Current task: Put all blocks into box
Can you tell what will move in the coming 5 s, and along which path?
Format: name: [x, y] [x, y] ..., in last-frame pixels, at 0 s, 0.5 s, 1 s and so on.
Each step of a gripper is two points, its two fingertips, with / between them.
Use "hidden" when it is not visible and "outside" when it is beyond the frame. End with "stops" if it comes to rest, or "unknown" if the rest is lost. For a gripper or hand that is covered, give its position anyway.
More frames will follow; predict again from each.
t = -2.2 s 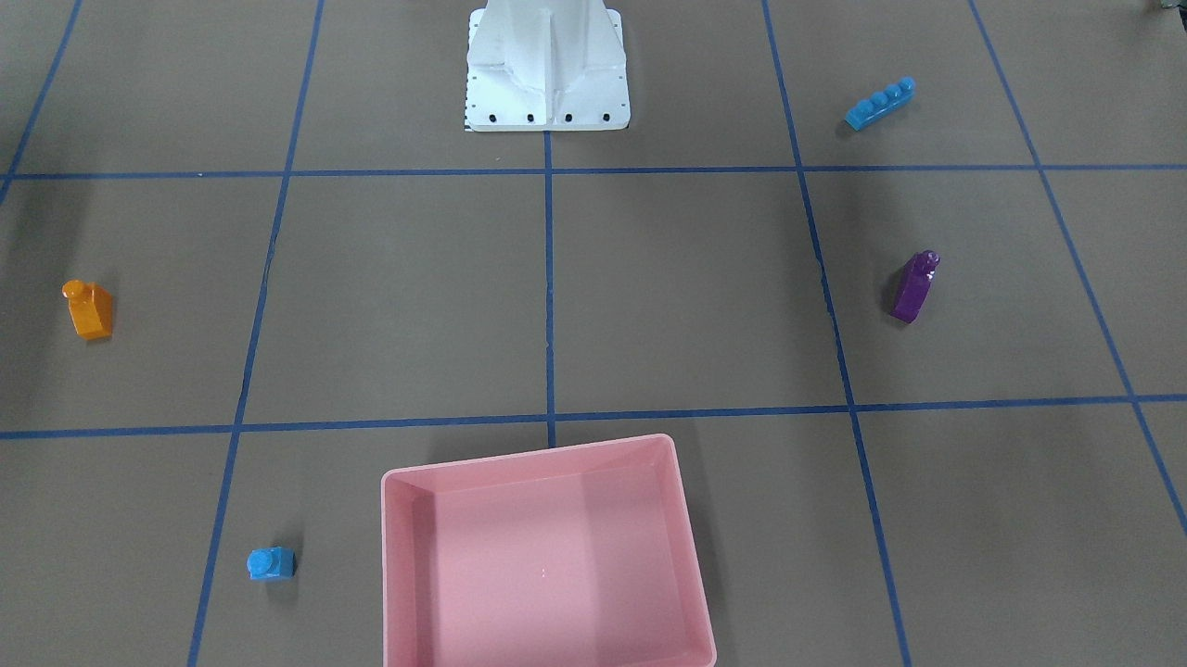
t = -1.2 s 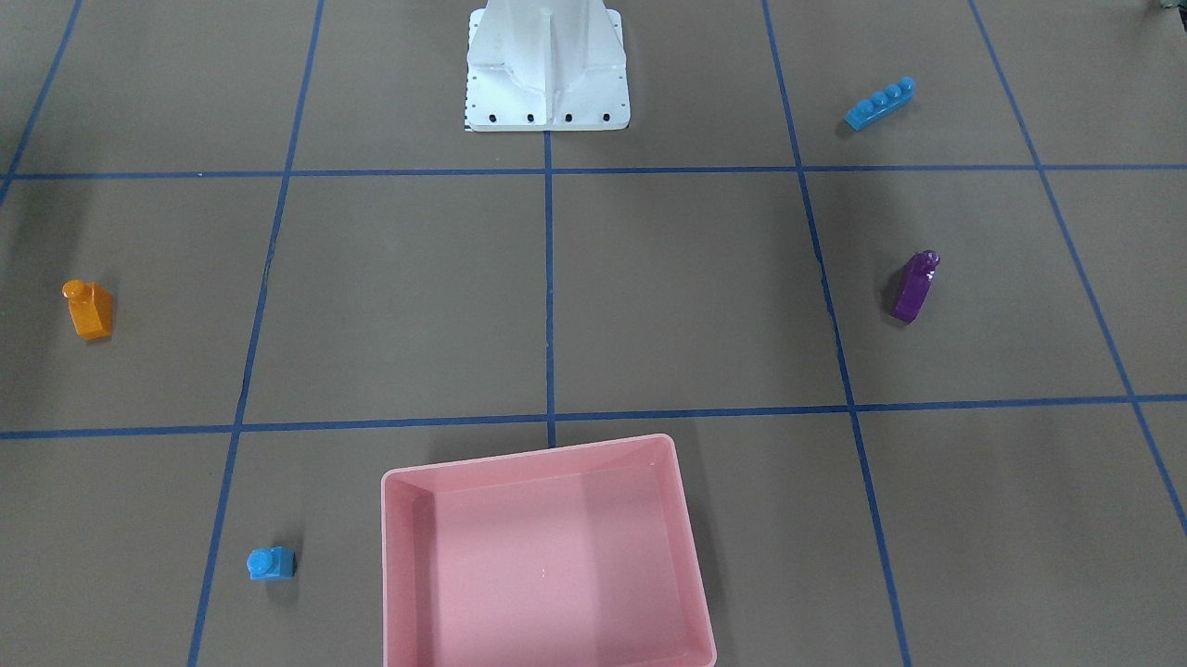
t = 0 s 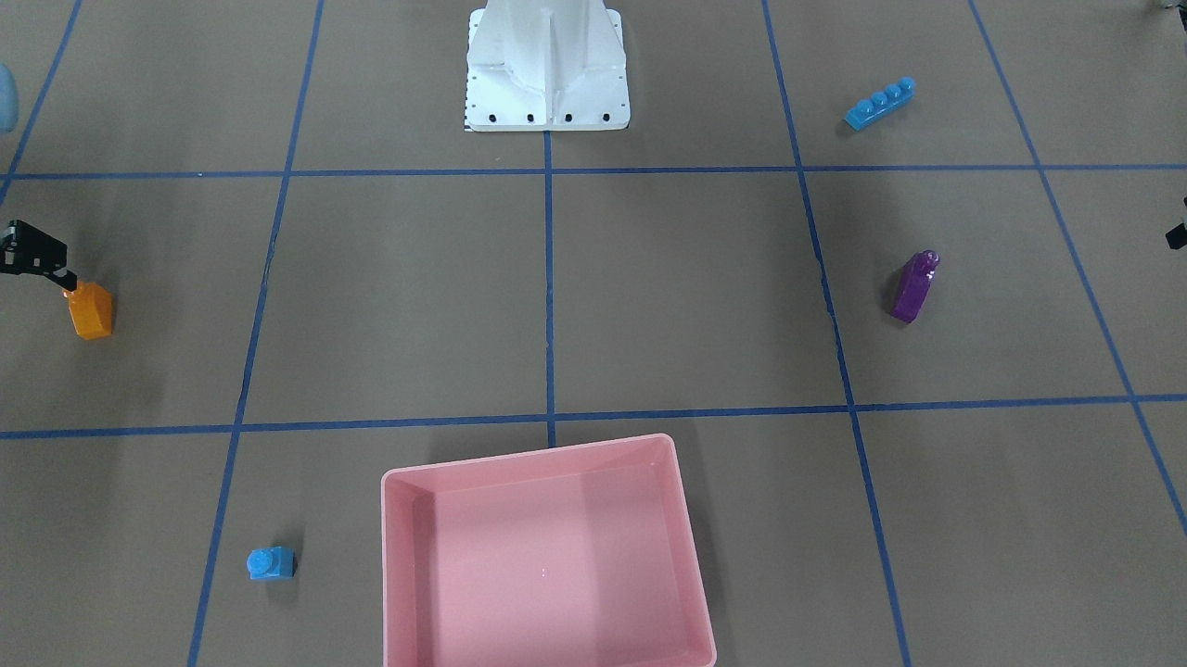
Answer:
orange block: [87, 309] [87, 309] [88, 309] [85, 307] [87, 306] [153, 339] [267, 397] [351, 453] [417, 493] [474, 524] [504, 541]
purple block: [914, 287] [914, 287] [914, 287] [914, 287] [914, 287] [914, 287] [916, 288] [920, 290] [914, 277] [902, 256] [852, 284]
robot's left gripper: outside/[1170, 246] outside/[1170, 246] outside/[1170, 245] outside/[1138, 249] [1091, 295]/[1023, 273] [1003, 303]/[937, 284] [949, 305]/[890, 288] [944, 307]/[893, 292] [939, 288]/[916, 282] [924, 254]/[902, 247] [877, 267]/[851, 259]
robot's right gripper: [71, 284]/outside [109, 287]/[41, 307] [114, 300]/[64, 313] [107, 303]/[83, 310] [108, 294]/[80, 301] [179, 328]/[148, 332] [320, 396]/[287, 396] [394, 441]/[360, 440] [438, 494]/[405, 494] [478, 506]/[435, 509] [462, 523]/[369, 535]

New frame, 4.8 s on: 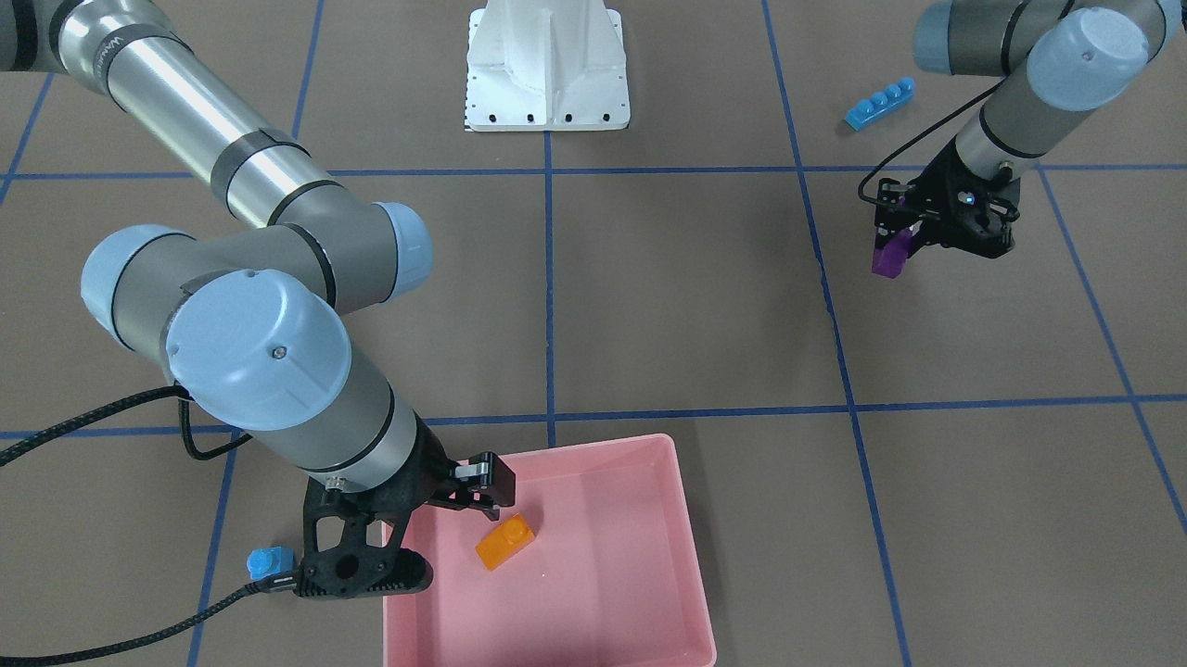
purple block: [896, 245] [802, 328] [726, 399] [682, 448] [638, 496] [625, 503] [614, 506] [589, 520] [568, 532] stops
small blue block: [271, 563] [271, 563] [271, 563] [271, 563] [271, 563] [251, 575] [231, 587] [304, 579] [379, 568] [479, 547] [495, 571]
robot's left gripper: [903, 254]/[879, 246] [822, 310]/[793, 303] [712, 430]/[679, 426] [669, 499]/[633, 497] [649, 498]/[614, 496] [642, 495]/[608, 493] [628, 504]/[595, 502] [648, 518]/[571, 521] [737, 503]/[649, 507] [917, 329]/[841, 320] [951, 193]/[883, 177]
robot's right gripper: [488, 511]/[409, 518] [384, 529]/[292, 548] [311, 533]/[222, 555] [294, 551]/[209, 569] [295, 554]/[220, 572] [283, 565]/[250, 572] [257, 580]/[224, 587] [270, 596]/[232, 603] [412, 560]/[375, 565] [497, 551]/[463, 555] [517, 561]/[483, 564]

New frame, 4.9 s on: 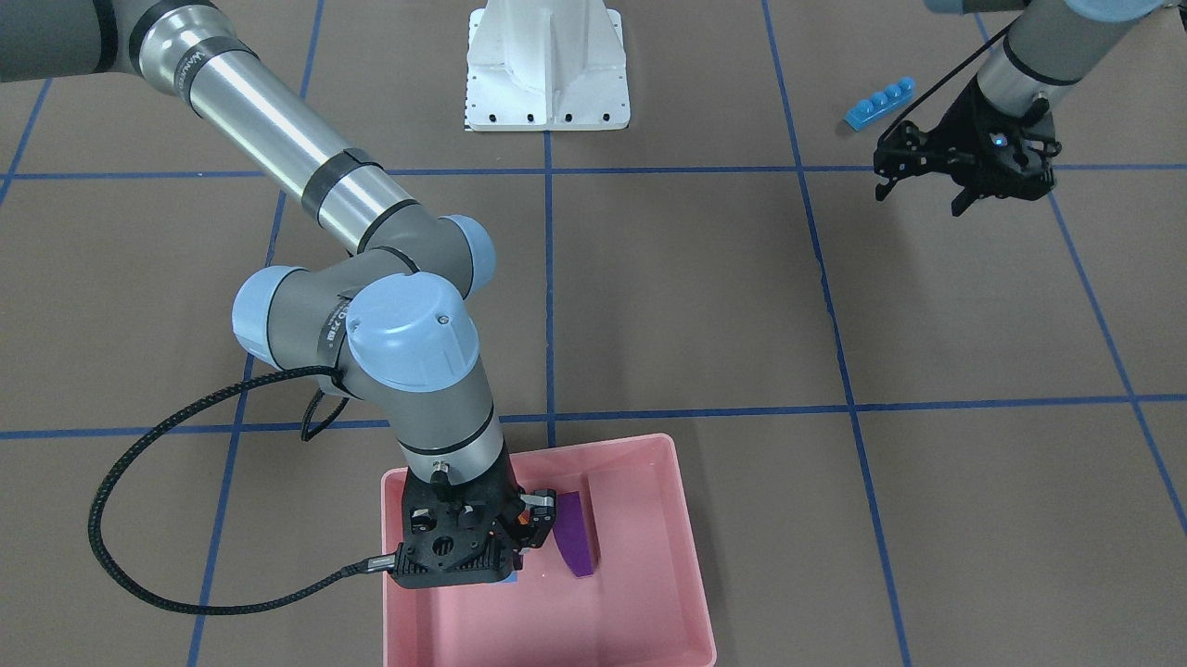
small blue block: [495, 567] [494, 587] [493, 607] [492, 626] stops
long blue block: [879, 102] [879, 102] [879, 102] [879, 102] [879, 102] [878, 103] [874, 95] [867, 79] [852, 122] [836, 171] [809, 235]
robot's left gripper: [948, 214]/[878, 199] [918, 153]/[857, 135] [882, 125]/[829, 104] [898, 116]/[849, 94] [902, 124]/[855, 101] [898, 119]/[852, 96] [883, 111]/[853, 96] [874, 91]/[855, 82] [862, 78]/[842, 70] [838, 138]/[816, 130] [819, 240]/[792, 233]
robot's right gripper: [516, 561]/[484, 563] [543, 554]/[460, 554] [520, 540]/[429, 533] [420, 431]/[311, 426] [265, 381]/[139, 386] [221, 366]/[89, 372] [217, 366]/[85, 372] [180, 357]/[43, 367] [18, 276]/outside outside outside

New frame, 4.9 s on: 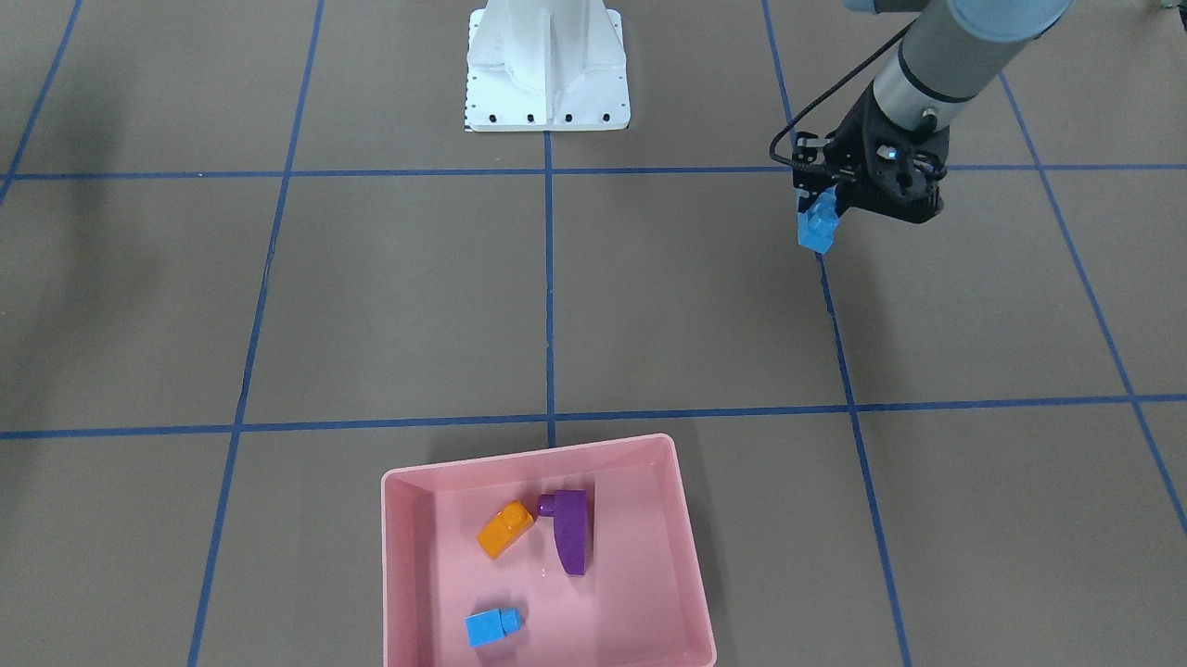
long blue block: [823, 209] [752, 339] [699, 434] [679, 470] [663, 505] [650, 540] [650, 580] stops
robot's left gripper: [827, 217]/[801, 209] [760, 344]/[729, 339] [709, 443]/[673, 441] [693, 470]/[656, 468] [684, 498]/[647, 497] [670, 532]/[635, 532] [632, 554]/[587, 554] [698, 476]/[609, 475] [849, 338]/[763, 331] [964, 265]/[883, 256] [1036, 254]/[955, 241]
robot's right gripper: outside outside outside outside outside outside outside outside outside [293, 488]/[256, 492] [444, 545]/[411, 551]

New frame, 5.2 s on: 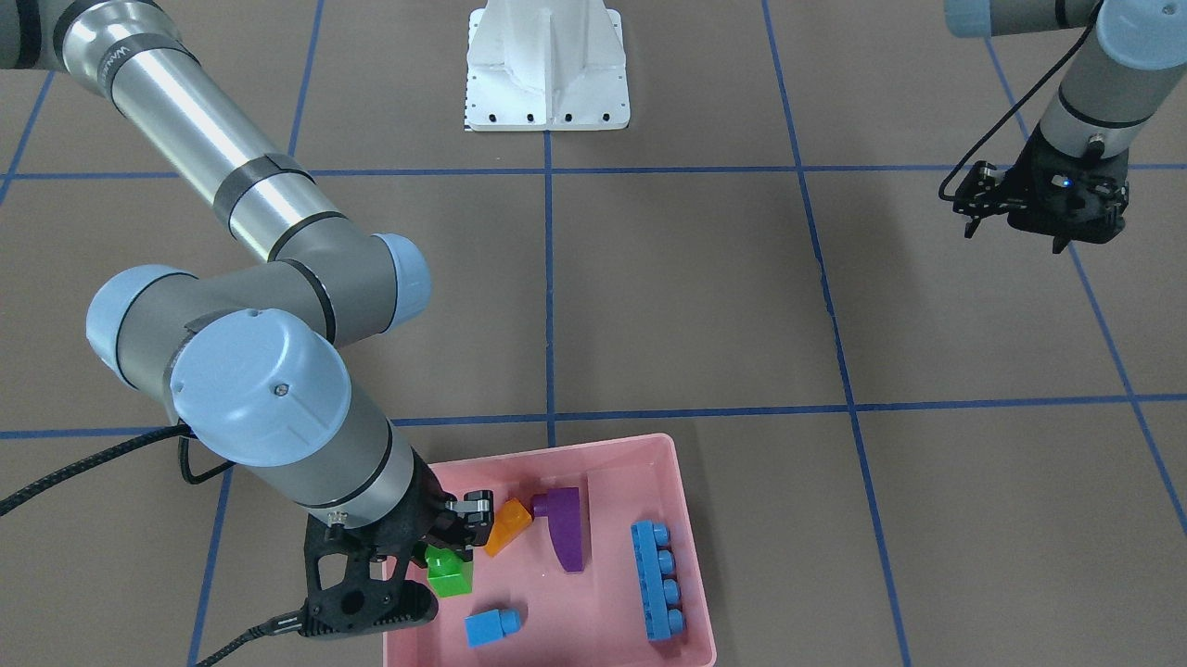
orange block: [504, 530] [510, 514] [514, 504] stops
small blue block: [492, 626] [495, 648] [497, 661] stops
green block: [447, 565] [447, 593] [447, 611] stops
robot's left gripper: [1051, 250]/[970, 236] [1074, 249]/[993, 235] [1174, 257]/[1086, 241] outside/[1172, 227] outside outside outside outside outside stops
robot's right gripper: [464, 551]/[429, 556] [495, 551]/[404, 567] [280, 529]/[180, 554] outside outside outside outside outside outside outside outside

